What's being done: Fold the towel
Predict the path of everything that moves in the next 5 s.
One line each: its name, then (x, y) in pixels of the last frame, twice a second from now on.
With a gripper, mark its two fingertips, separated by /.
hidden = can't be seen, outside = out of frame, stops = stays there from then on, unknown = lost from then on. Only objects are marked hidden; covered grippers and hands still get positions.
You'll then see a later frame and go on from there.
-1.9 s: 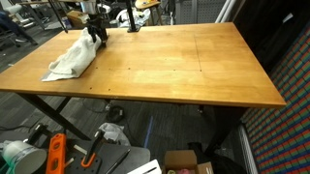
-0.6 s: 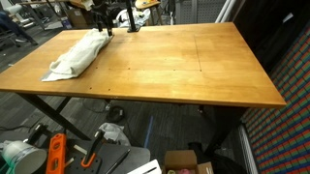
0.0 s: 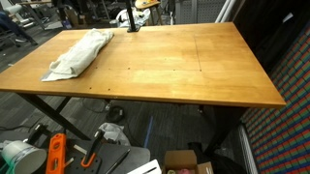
gripper: (81, 25)/(65, 21) (46, 43)/(25, 44) (31, 46)/(13, 48) (49, 48)/(36, 51) (57, 54)/(47, 57) (56, 61)/(44, 63) (59, 65)/(56, 65) (60, 67)/(59, 67) (54, 70)/(53, 70) (52, 68)/(44, 68) (64, 59)/(49, 59)

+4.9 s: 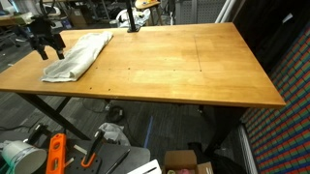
gripper: (62, 59)/(47, 60) (72, 60)/(56, 60) (72, 66)/(61, 64) (74, 67)/(73, 67) (80, 68)/(78, 67) (82, 68)/(80, 68) (78, 74)/(75, 73) (79, 72)/(77, 72) (83, 69)/(81, 68) (88, 69)/(84, 68) (92, 61)/(80, 59)

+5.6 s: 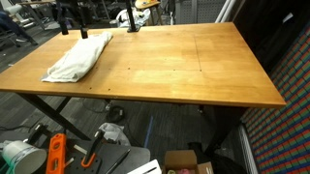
gripper: (86, 38)/(67, 35) (70, 25)/(49, 24) (43, 14)/(22, 21) (27, 10)/(8, 19) (50, 16)/(36, 17) (76, 19)/(66, 16) (93, 26)/(85, 22) (101, 32)/(94, 28) (103, 38)/(97, 34) (109, 40)/(104, 35) (114, 39)/(109, 34)

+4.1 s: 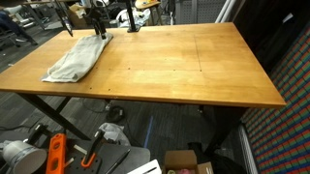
gripper: (104, 39)/(98, 35) (111, 40)/(106, 35) (114, 39)/(110, 34) (113, 34)/(109, 28) (106, 22)/(99, 18) (95, 22)/(84, 22) (77, 28)/(61, 30) (59, 39)/(40, 41) (44, 61)/(24, 63) (35, 71)/(16, 73) (35, 60)/(18, 61)

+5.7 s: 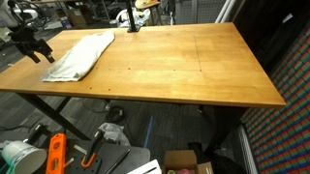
gripper: (53, 62)/(39, 62) (60, 64)/(47, 64) (62, 69)/(54, 70) (60, 70)/(58, 71) (59, 67)/(53, 69) (57, 64)/(52, 66) (53, 67)/(50, 67) (64, 68)/(53, 70) (66, 72)/(54, 74) (58, 73)/(56, 73) (56, 67)/(53, 67)

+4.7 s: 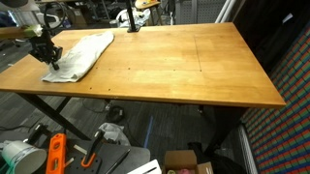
gripper: (58, 70)/(55, 70) (53, 67)/(50, 67) (48, 70)/(45, 70) (49, 69)/(41, 70) (60, 63)/(43, 65) (65, 67)/(47, 69) (65, 71)/(47, 72) (68, 74)/(50, 72) (73, 78)/(55, 74) (76, 79)/(59, 75) (79, 78)/(63, 74)

